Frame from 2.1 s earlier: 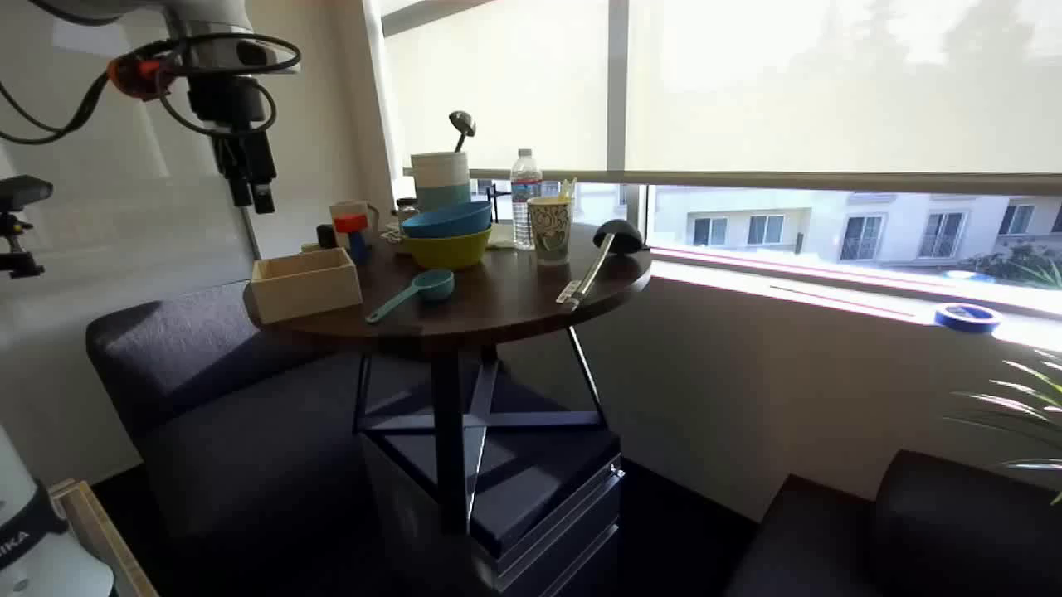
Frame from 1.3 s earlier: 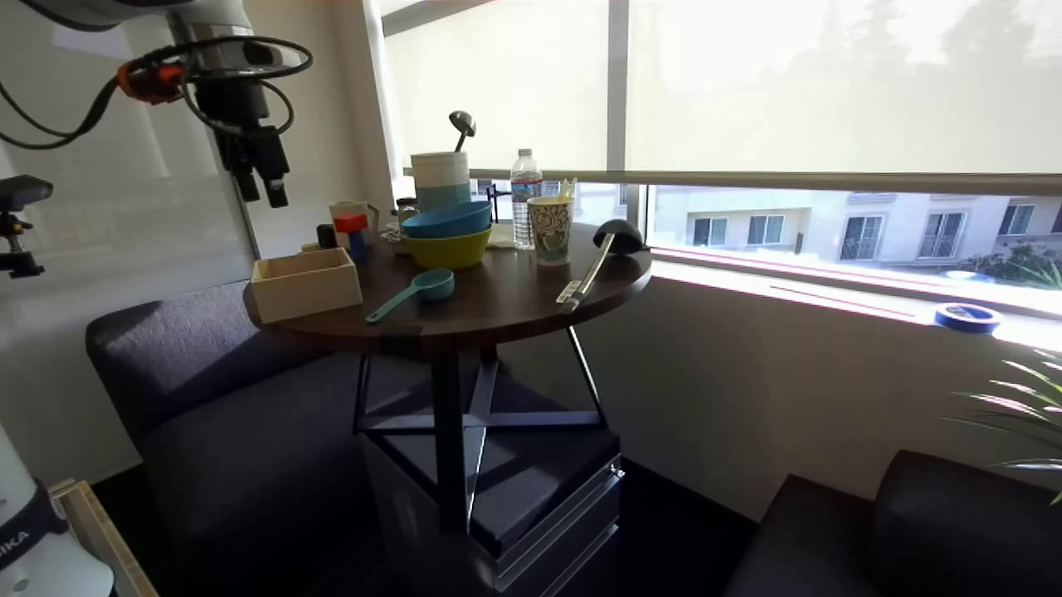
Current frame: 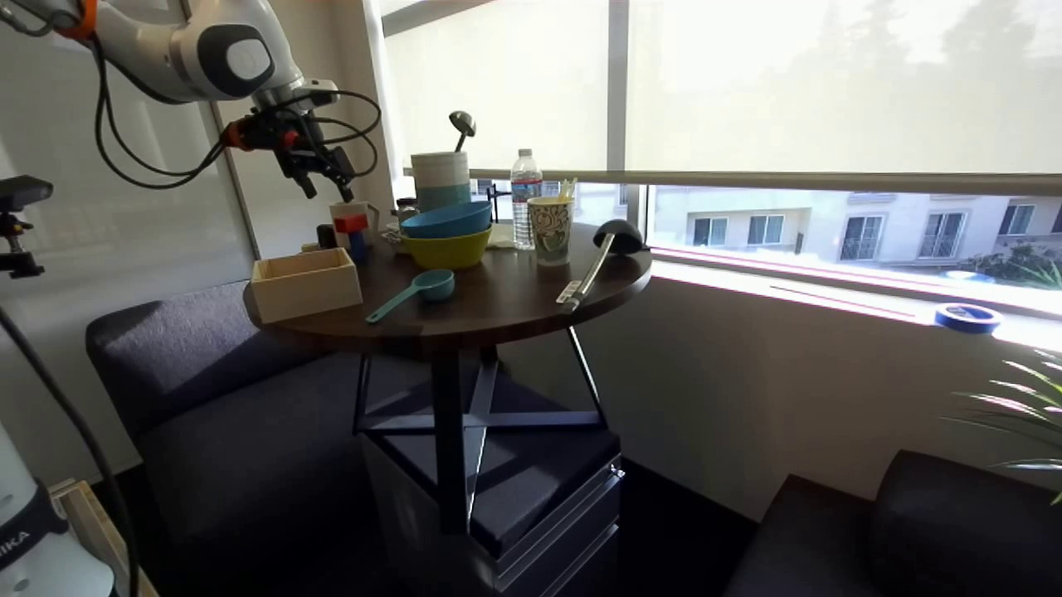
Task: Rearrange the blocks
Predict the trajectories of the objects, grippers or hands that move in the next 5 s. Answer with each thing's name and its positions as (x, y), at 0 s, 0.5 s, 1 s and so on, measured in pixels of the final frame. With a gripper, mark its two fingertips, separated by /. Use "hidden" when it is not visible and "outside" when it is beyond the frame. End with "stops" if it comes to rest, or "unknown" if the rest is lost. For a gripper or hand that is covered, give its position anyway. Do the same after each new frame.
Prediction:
red block: (350, 222) (350, 222) (350, 222) (353, 221) (352, 204) (329, 223) (308, 240) (304, 249) hidden hidden hidden
gripper: (347, 199)/(314, 196) (364, 209)/(331, 208) (367, 218)/(337, 217) (362, 221)/(349, 221) (361, 204)/(348, 204) (326, 223)/(313, 222) (319, 239)/(306, 237) (315, 251)/(301, 248) (320, 259)/(307, 257) (329, 255)/(301, 251) (349, 223)/(313, 218)

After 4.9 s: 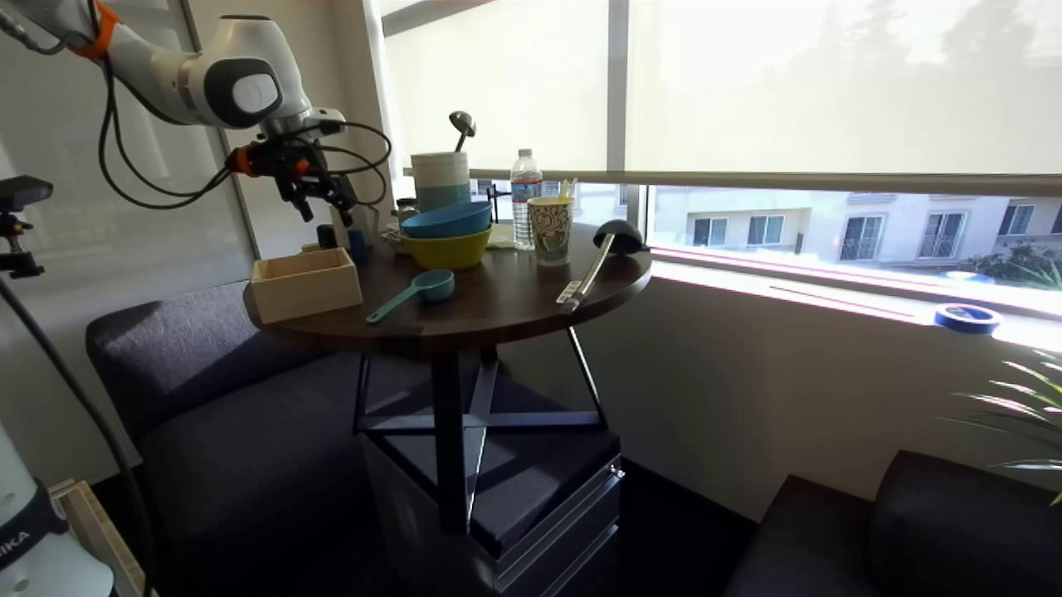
blue cylinder block: (357, 247) (357, 247) (358, 247) (360, 247) (358, 235) (339, 227) (324, 232) (315, 237) (307, 240) stops
gripper: (346, 225)/(310, 220) (359, 227)/(324, 222) (367, 235)/(337, 232) (366, 238)/(354, 237) (366, 229)/(355, 228) (348, 218)/(336, 218) (329, 222)/(316, 222) (323, 228)/(309, 228) (316, 233)/(302, 233) (319, 233)/(297, 232) (322, 221)/(283, 218)

